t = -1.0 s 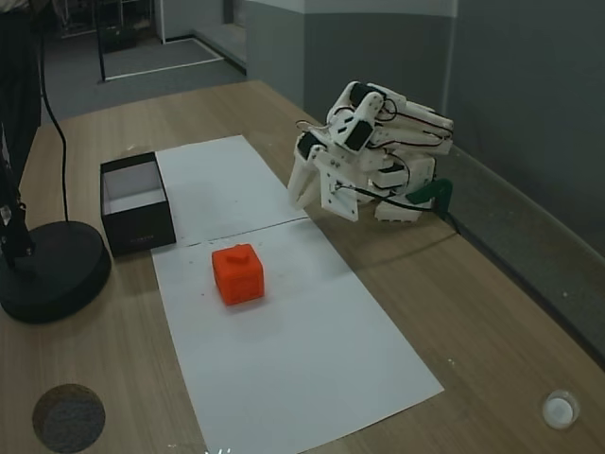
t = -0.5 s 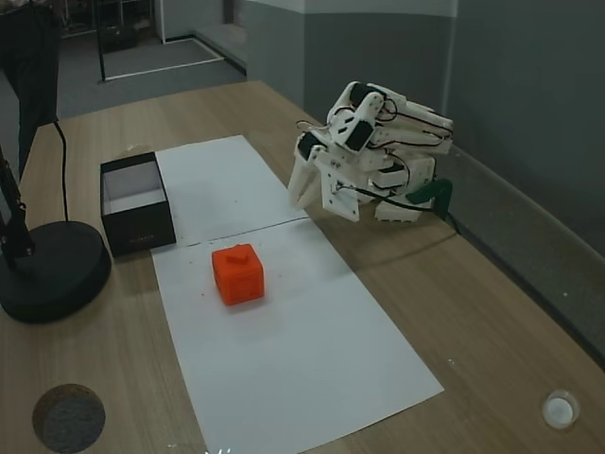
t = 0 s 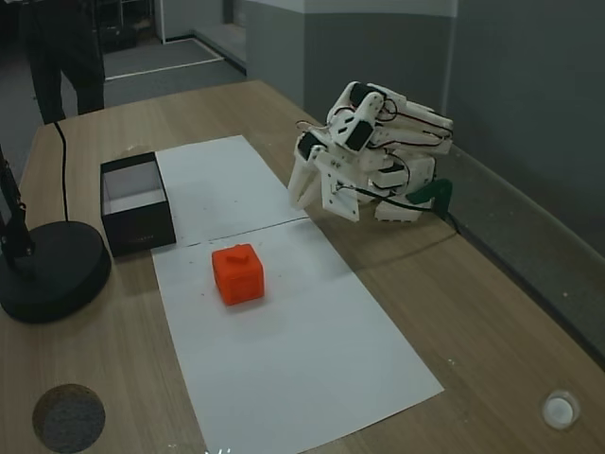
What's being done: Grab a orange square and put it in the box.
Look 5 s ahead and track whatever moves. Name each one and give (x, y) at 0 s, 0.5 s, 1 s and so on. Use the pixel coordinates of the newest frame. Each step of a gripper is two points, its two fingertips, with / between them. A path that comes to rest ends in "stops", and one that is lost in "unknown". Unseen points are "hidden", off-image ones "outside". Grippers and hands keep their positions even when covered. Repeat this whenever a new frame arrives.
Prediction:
orange cube: (238, 274) (238, 274) (238, 274) (238, 274) (241, 274) (223, 245) (170, 178) (127, 133) (130, 178) (135, 196) (141, 196)
white robot gripper: (292, 204)/(298, 208) (268, 173)/(278, 182) (272, 142)/(307, 183) (221, 222)/(282, 226) (210, 264)/(262, 252) (201, 237)/(236, 230) (153, 165)/(187, 163) (115, 113)/(149, 116) (111, 144)/(155, 147) (136, 129)/(168, 130) (188, 92)/(199, 91)

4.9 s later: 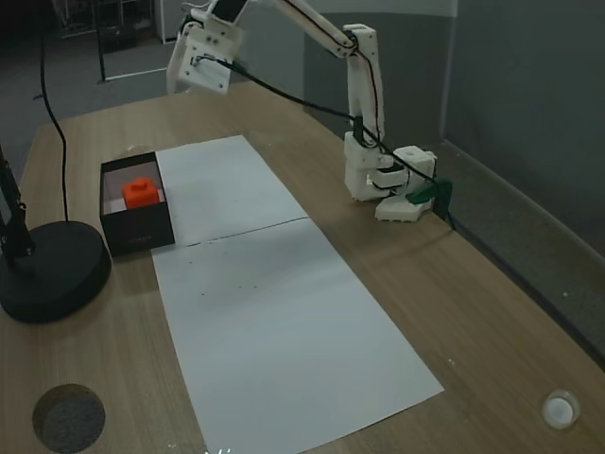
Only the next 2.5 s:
white robot gripper: (170, 94)/(182, 91) (257, 86)/(265, 91) (302, 87)/(305, 94) (300, 90)/(301, 97) (289, 132)/(291, 138) (281, 201)/(285, 205)

